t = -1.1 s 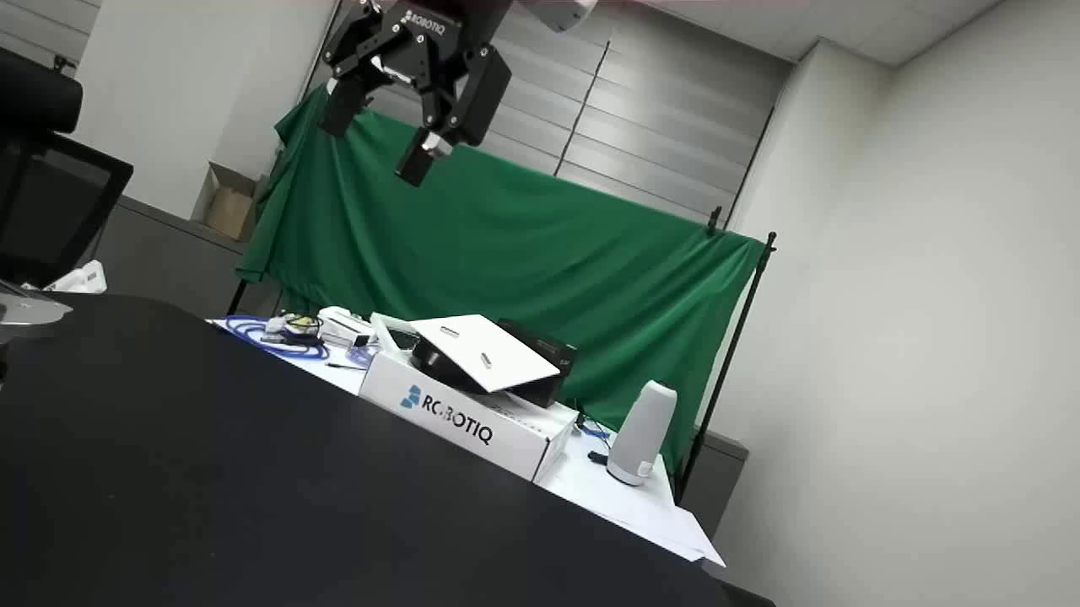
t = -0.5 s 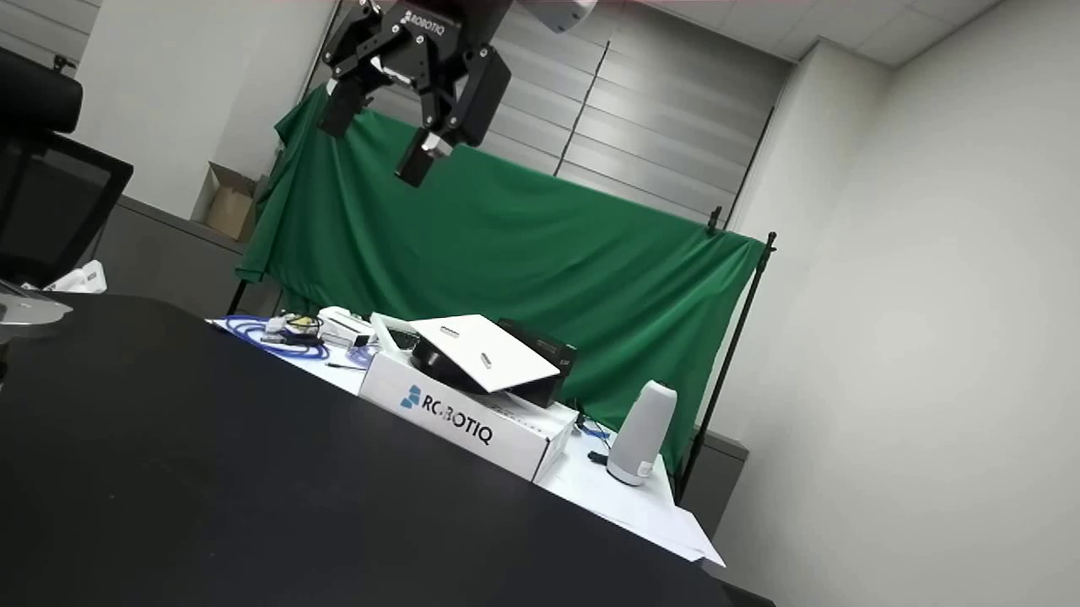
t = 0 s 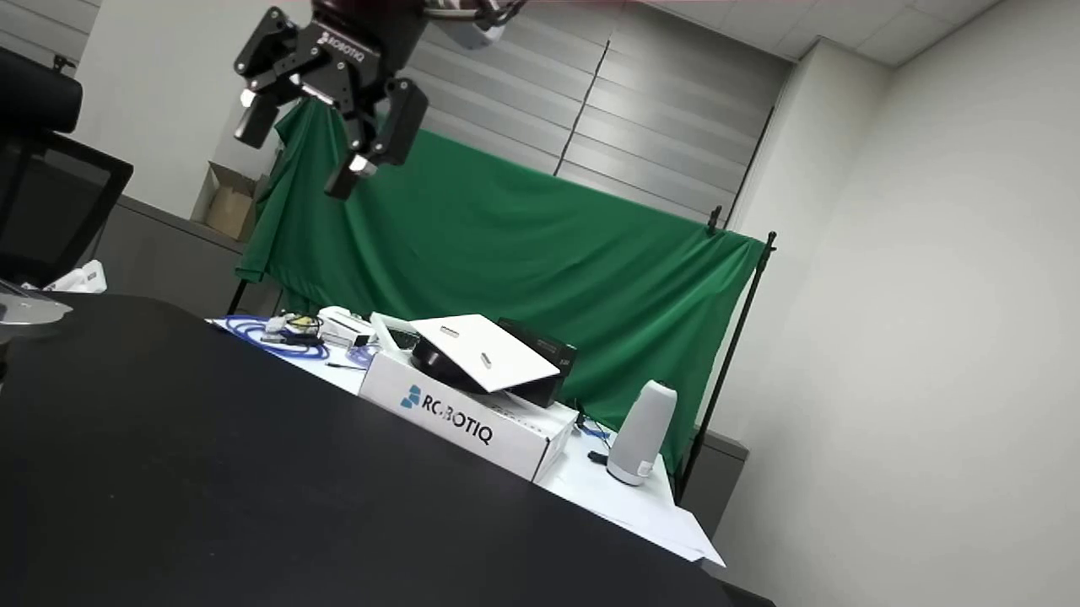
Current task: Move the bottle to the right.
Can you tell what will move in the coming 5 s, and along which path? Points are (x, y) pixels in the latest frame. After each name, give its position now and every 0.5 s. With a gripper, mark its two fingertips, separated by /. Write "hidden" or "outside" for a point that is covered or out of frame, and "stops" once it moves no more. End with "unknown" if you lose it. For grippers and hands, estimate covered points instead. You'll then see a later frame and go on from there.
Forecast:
gripper: (336, 196)/(255, 147) (117, 232)/outside (63, 233)/outside (48, 240)/outside (96, 270)/outside (66, 316)/outside (44, 331)/outside (38, 339)/outside (27, 346)/outside (11, 351)/outside (13, 354)/outside

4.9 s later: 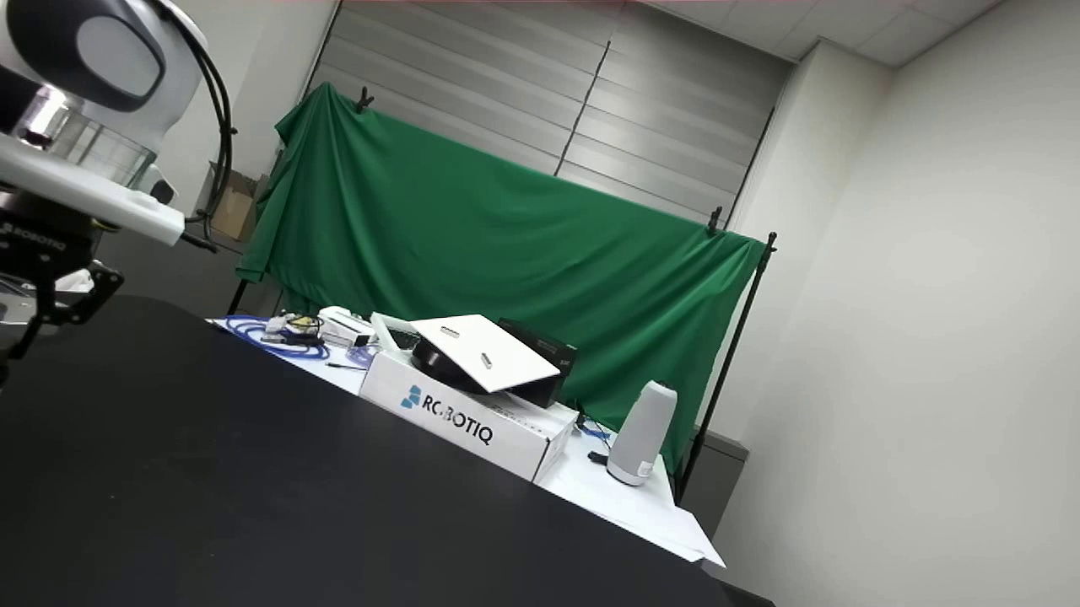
dark bottle with green label: (0, 374) (2, 385) (11, 362) (29, 361) (113, 371) (224, 380) (342, 397) (404, 443) (421, 507) (420, 550) (421, 562)
gripper: (10, 353)/outside (34, 341)/outside (62, 305)/outside (54, 306)/outside (114, 316)/(62, 307) (262, 318)/(254, 320) (362, 341)/(363, 350) (426, 387)/(420, 404) (443, 454)/(431, 475) (443, 496)/(427, 517) (450, 501)/(427, 524)

